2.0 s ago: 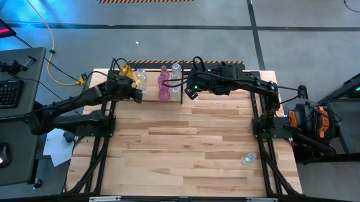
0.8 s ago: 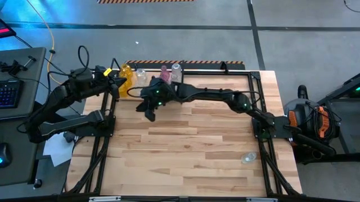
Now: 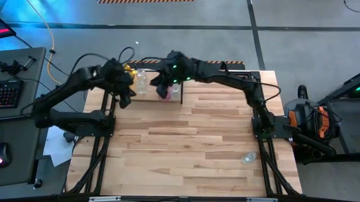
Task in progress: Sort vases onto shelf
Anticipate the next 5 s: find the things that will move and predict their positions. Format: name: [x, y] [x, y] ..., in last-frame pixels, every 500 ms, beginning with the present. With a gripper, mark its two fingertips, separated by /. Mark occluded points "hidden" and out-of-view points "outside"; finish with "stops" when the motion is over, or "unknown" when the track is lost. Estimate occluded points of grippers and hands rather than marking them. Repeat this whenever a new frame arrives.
robot's left gripper: [136, 95]/[136, 95] [138, 90]/[138, 90] [142, 88]/[142, 88] [141, 94]/[141, 94] [141, 92]/[141, 92] [142, 91]/[142, 91] [140, 91]/[140, 91] [140, 89]/[140, 89] [139, 87]/[139, 87] stops
robot's right gripper: [150, 85]/[150, 83] [164, 79]/[164, 77] [171, 81]/[172, 79] [176, 73]/[177, 72] [177, 73]/[178, 71] [177, 73]/[178, 71] [177, 73]/[178, 71] [177, 73]/[178, 71] [177, 73]/[178, 72] [177, 74]/[178, 72] [183, 91]/[183, 89]

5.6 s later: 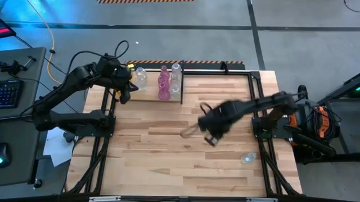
clear glass vase: [249, 158] [249, 158] hidden hidden hidden hidden hidden hidden [167, 126] stops
robot's left gripper: [138, 89]/[138, 89] [138, 92]/[138, 92] [138, 97]/[138, 97] [138, 97]/[138, 97] [138, 97]/[138, 97] [138, 97]/[138, 97] [139, 104]/[139, 104] [146, 118]/[146, 118] [154, 125]/[154, 125] [161, 128]/[161, 128] [160, 129]/[160, 129]
robot's right gripper: [217, 133]/[220, 130] [241, 154]/[249, 149] [243, 162]/[251, 158] [241, 163]/[249, 160] [239, 159]/[241, 158] [221, 145]/[221, 145] [188, 136]/[188, 136] [168, 129]/[168, 129] [166, 132]/[166, 132] stops

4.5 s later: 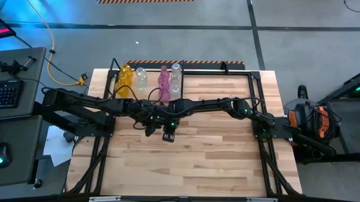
clear glass vase: [167, 127] [166, 128] [166, 128] hidden hidden hidden hidden hidden hidden hidden [175, 121]
robot's left gripper: [161, 128]/[161, 128] [160, 129]/[160, 129] [151, 124]/[151, 124] [149, 122]/[149, 122] [149, 122]/[149, 122] [149, 122]/[149, 122] [151, 118]/[151, 118] [156, 119]/[156, 119] [156, 120]/[156, 120] [154, 121]/[154, 121] [151, 122]/[151, 122]
robot's right gripper: [166, 133]/[166, 133] [168, 134]/[168, 132] [166, 132]/[166, 131] [172, 130]/[173, 129] [170, 131]/[170, 129] [169, 131]/[170, 127] [169, 130]/[171, 125] [174, 130]/[176, 126] [173, 130]/[174, 126] [173, 129]/[174, 125] [175, 124]/[175, 119]

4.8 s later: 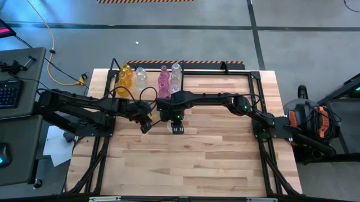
clear glass vase: [173, 123] [178, 118] hidden hidden hidden [182, 117] [182, 117] [182, 117] [182, 116] [174, 117] [163, 110]
robot's left gripper: [152, 121]/[152, 121] [151, 120]/[151, 120] [151, 119]/[151, 119] [151, 119]/[151, 119] [152, 119]/[152, 119] [166, 117]/[166, 117] [178, 115]/[177, 118] [181, 115]/[180, 120] [181, 115]/[180, 120] [170, 121]/[170, 121] [158, 119]/[158, 119]
robot's right gripper: [175, 127]/[174, 123] [180, 123]/[179, 118] [181, 125]/[180, 120] [180, 125]/[178, 118] [177, 119]/[177, 112] [185, 103]/[189, 95] [191, 102]/[196, 94] stops

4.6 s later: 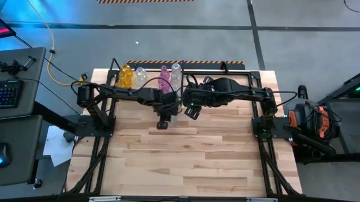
clear glass vase: [172, 117] [161, 108] [151, 99] [142, 91] stops
robot's left gripper: [169, 122]/[168, 122] [154, 117]/[154, 118] [143, 106]/[143, 107] [140, 93]/[140, 94] [139, 94]/[139, 94] [140, 91]/[141, 93] [140, 89]/[141, 92] [141, 80]/[142, 84] [128, 74]/[129, 77] [107, 82]/[109, 86] [98, 100]/[100, 103]
robot's right gripper: [191, 101]/[196, 93] [191, 101]/[196, 93] [190, 101]/[195, 93] [189, 101]/[194, 93] [189, 101]/[194, 93] [189, 101]/[194, 93] [189, 101]/[194, 93] [187, 100]/[192, 92] [190, 84]/[196, 76] [212, 72]/[218, 65] [222, 76]/[228, 69]

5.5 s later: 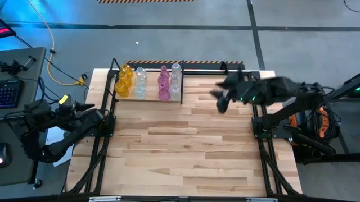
robot's left gripper: [96, 105]/[97, 108] [95, 109]/[97, 111] [95, 108]/[97, 111] [96, 105]/[97, 109] [103, 99]/[105, 102] [119, 84]/[120, 87] [130, 82]/[131, 84] [139, 96]/[139, 99] [141, 111]/[141, 115] [144, 121]/[143, 125] [146, 121]/[146, 125]
robot's right gripper: [210, 91]/[215, 84] [212, 102]/[217, 94] [227, 101]/[227, 95] [234, 117]/[230, 110] [237, 122]/[233, 115] [237, 123]/[232, 115] [237, 123]/[232, 115] [235, 122]/[231, 114] [233, 122]/[230, 114] [229, 124]/[227, 116] [226, 124]/[225, 117]

